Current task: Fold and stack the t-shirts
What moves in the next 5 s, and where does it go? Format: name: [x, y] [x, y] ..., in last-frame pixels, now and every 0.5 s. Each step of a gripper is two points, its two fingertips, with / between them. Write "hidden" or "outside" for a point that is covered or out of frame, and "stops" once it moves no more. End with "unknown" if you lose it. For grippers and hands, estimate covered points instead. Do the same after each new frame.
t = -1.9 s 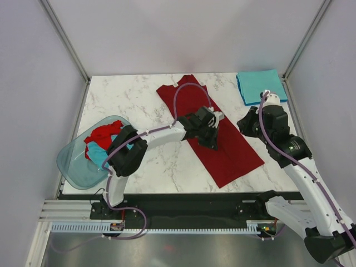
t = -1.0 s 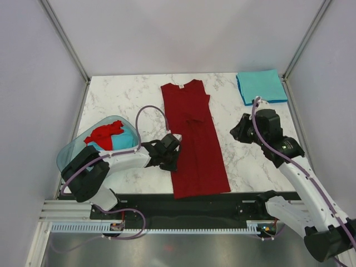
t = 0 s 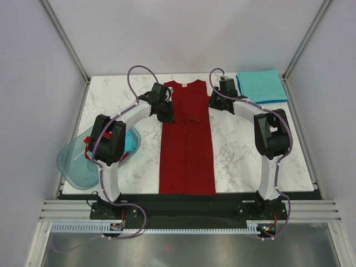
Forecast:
robot's left gripper: [174, 122]/[175, 122] [171, 116]/[171, 116] [170, 115]/[171, 115] [170, 115]/[171, 115] [170, 115]/[171, 115] [170, 116]/[171, 115] [171, 114]/[172, 114] [171, 113]/[172, 113] [162, 123]/[164, 123] [164, 164]/[166, 164] [162, 176]/[164, 176]
robot's right gripper: [208, 105]/[213, 106] [210, 98]/[213, 99] [209, 97]/[209, 97] [201, 99]/[201, 99] [194, 101]/[194, 101] [196, 93]/[196, 93] [202, 95]/[202, 95] [202, 104]/[202, 104] [204, 99]/[204, 99] [201, 123]/[201, 123] [199, 128]/[199, 128]

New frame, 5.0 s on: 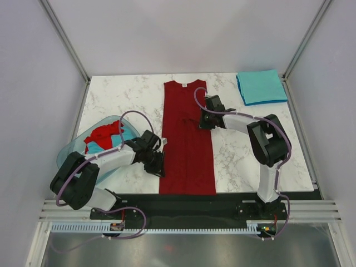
dark red t-shirt: [187, 139] [186, 136] [185, 134] [185, 131] [185, 131] [185, 131] [185, 131] [185, 132] [185, 133] [185, 130] [185, 121]
robot's left gripper: [162, 175]/[164, 175] [166, 160]/[168, 160] [157, 168]/[160, 168] [158, 179]/[162, 178] [160, 178]/[163, 178] [162, 173]/[165, 173] [156, 181]/[161, 180] [161, 181]/[161, 181] [162, 183]/[162, 183] [166, 174]/[166, 174] [165, 146]/[165, 146]
robot's right gripper: [199, 128]/[199, 128] [196, 119]/[196, 119] [203, 130]/[208, 131] [209, 168]/[215, 170] [209, 179]/[215, 180] [214, 180]/[214, 180] [213, 181]/[213, 181] [214, 181]/[214, 181] [216, 181]/[216, 181] [212, 167]/[212, 167] [208, 142]/[208, 142]

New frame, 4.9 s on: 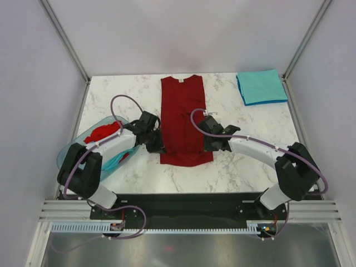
dark red t-shirt: [185, 122] [184, 115] [184, 112] [184, 110] [184, 109] [184, 109] [184, 109] [184, 109] [188, 120] [194, 133] [194, 133]
robot's left gripper: [166, 152]/[166, 152] [166, 126]/[166, 126] [164, 111]/[164, 111] [164, 111]/[164, 111] [163, 108]/[163, 108] [159, 106]/[163, 104] [160, 122]/[164, 121] [162, 135]/[166, 134] [167, 147]/[167, 147] [161, 166]/[165, 166] [167, 135]/[171, 135]
robot's right gripper: [208, 147]/[208, 147] [205, 118]/[205, 118] [204, 106]/[204, 106] [207, 106]/[207, 106] [206, 101]/[206, 101] [203, 98]/[209, 98] [207, 121]/[215, 120] [207, 133]/[213, 133] [214, 144]/[214, 144] [219, 162]/[223, 162] [218, 142]/[224, 143]

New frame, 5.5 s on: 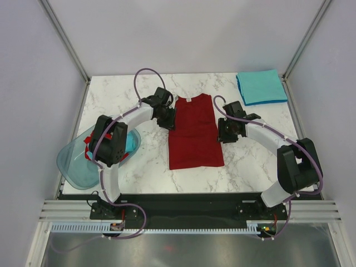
robot's left gripper: [172, 129]/[175, 129] [169, 128]/[169, 128] [166, 123]/[170, 123] [177, 157]/[180, 158] [169, 170]/[172, 170] [176, 162]/[178, 162] [173, 167]/[174, 167] [169, 163]/[173, 163] [162, 165]/[166, 164] [165, 168]/[170, 167] [166, 168]/[171, 167]
robot's right gripper: [217, 142]/[223, 142] [217, 142]/[223, 142] [216, 143]/[221, 143] [213, 161]/[217, 162] [217, 165]/[221, 166] [215, 159]/[218, 160] [219, 161]/[222, 162] [202, 156]/[203, 156] [195, 165]/[197, 165] [205, 156]/[212, 158] [221, 160]/[228, 162]

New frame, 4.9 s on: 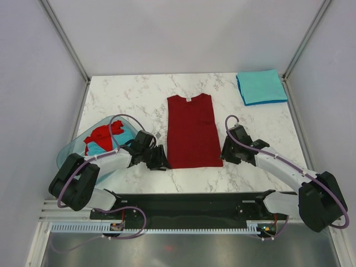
dark red t-shirt: [193, 133] [193, 133] [193, 133] [193, 133] [193, 133] [194, 136] [194, 140] [193, 140] [192, 133] [192, 123] [190, 117]
robot's left gripper: [166, 168]/[170, 167] [168, 168]/[169, 167] [168, 168]/[168, 168] [164, 168]/[169, 167] [168, 168]/[168, 168] [167, 169]/[167, 169] [169, 173]/[169, 173] [170, 174]/[170, 174] [170, 145]/[170, 145] [168, 103]/[168, 103] [167, 100]/[167, 100]
robot's right gripper: [219, 157]/[226, 160] [220, 163]/[226, 166] [221, 164]/[223, 166] [221, 166]/[221, 166] [222, 166]/[222, 166] [222, 166]/[222, 166] [226, 171]/[226, 171] [227, 166]/[227, 166] [222, 140]/[222, 140] [213, 96]/[213, 96] [207, 94]/[208, 94]

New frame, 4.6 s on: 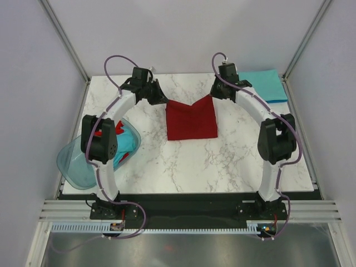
robot's left gripper: [169, 101]/[169, 101] [164, 99]/[166, 98] [166, 101]/[169, 100] [167, 107]/[169, 106] [161, 103]/[166, 102] [167, 128]/[172, 128] [168, 134]/[171, 134] [162, 138]/[166, 138] [171, 130]/[174, 129] stops
robot's right gripper: [211, 95]/[211, 95] [206, 92]/[210, 93] [210, 105]/[216, 106] [211, 123]/[217, 123] [210, 124]/[217, 124] [210, 129]/[217, 129] [213, 131]/[213, 131] [213, 136]/[218, 137] [212, 110]/[218, 111] [215, 110]/[215, 110] [215, 109]/[217, 109]

